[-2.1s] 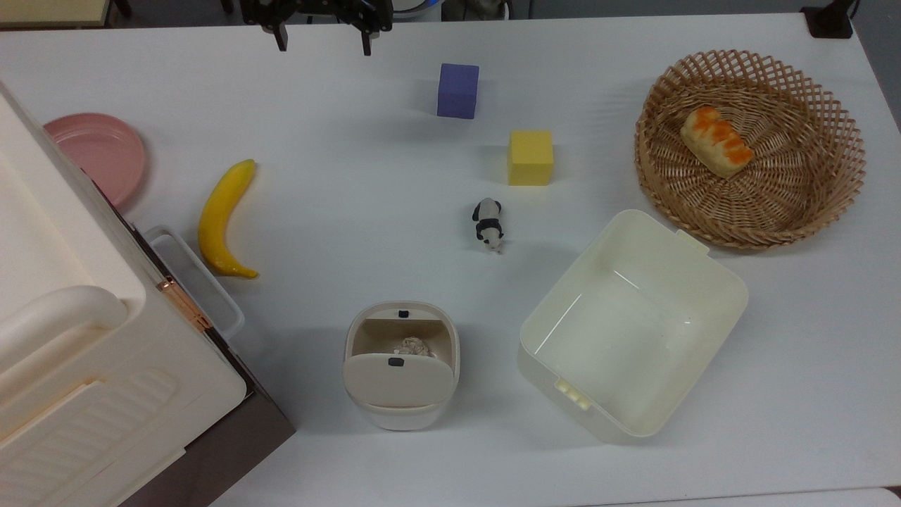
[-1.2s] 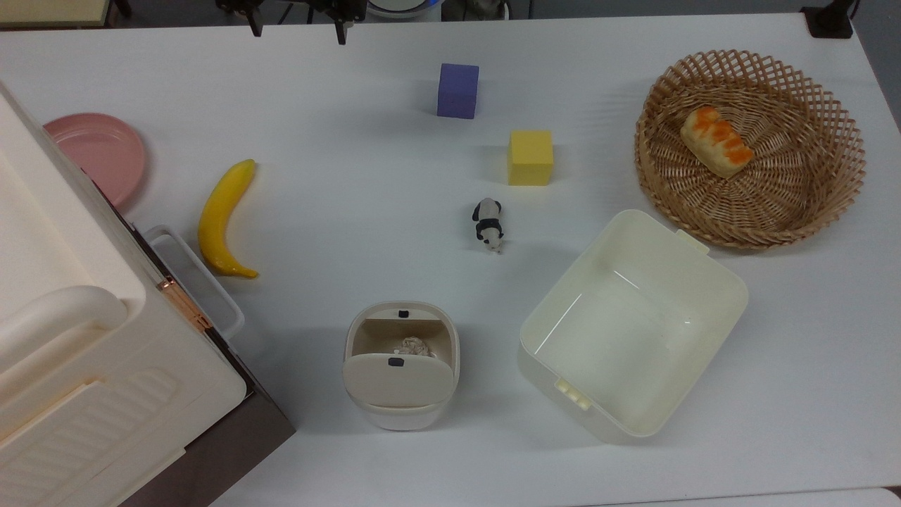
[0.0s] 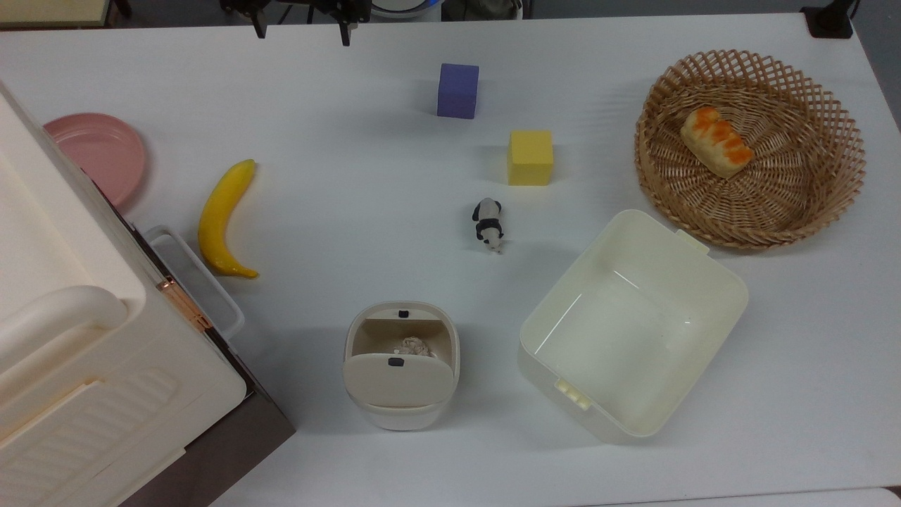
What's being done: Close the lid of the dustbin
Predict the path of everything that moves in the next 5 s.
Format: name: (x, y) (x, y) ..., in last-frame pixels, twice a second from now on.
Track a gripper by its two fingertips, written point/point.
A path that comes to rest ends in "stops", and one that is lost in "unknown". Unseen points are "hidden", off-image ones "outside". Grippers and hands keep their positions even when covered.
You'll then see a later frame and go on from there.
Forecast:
gripper: (270, 37)/(346, 44) (271, 38)/(346, 44) (275, 40)/(350, 46) (281, 48)/(355, 54) (291, 54)/(366, 59) (294, 92)/(371, 95) (316, 201)/(398, 208) (336, 282)/(425, 292) (294, 319)/(391, 334) (305, 335)/(403, 351) (296, 347)/(391, 363)

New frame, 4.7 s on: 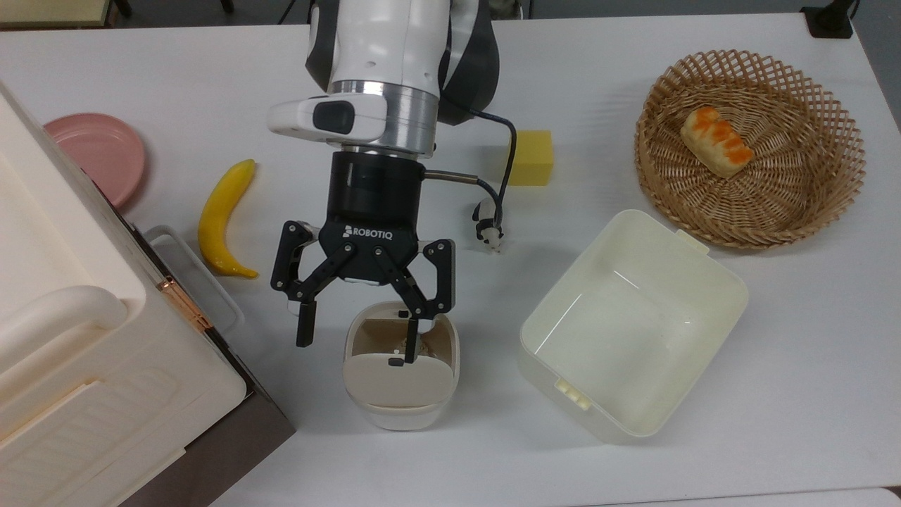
white dustbin lid: (400, 382) (400, 382) (400, 382) (400, 380) (400, 369) (400, 356) stops
gripper: (309, 346)/(405, 361) (301, 348)/(395, 364) (337, 369)/(374, 375) (358, 378)/(359, 378) (394, 370)/(395, 370) (407, 340)/(408, 340) (408, 334)/(409, 334) (408, 333)/(409, 333) (406, 327)/(407, 327) stops

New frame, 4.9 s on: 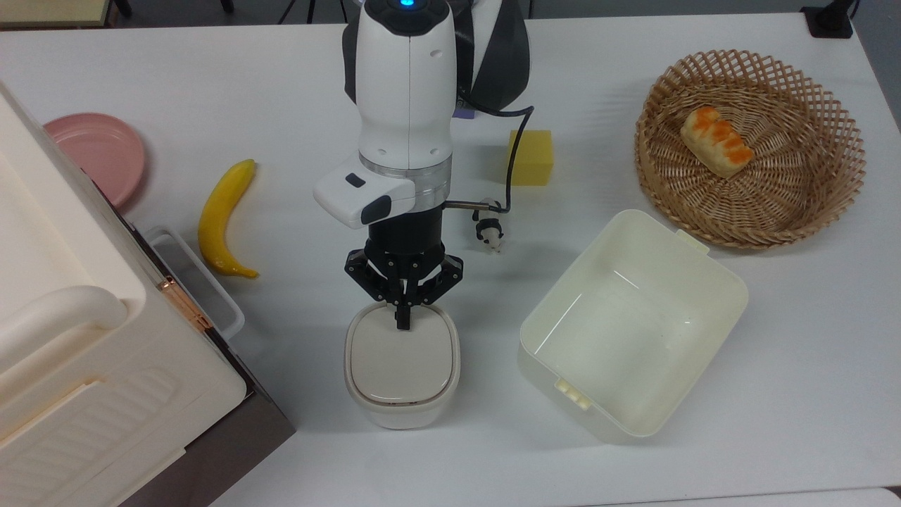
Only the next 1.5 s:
gripper: (406, 325)/(406, 326) (373, 280)/(378, 280) (356, 148)/(414, 150) (339, 86)/(416, 88)

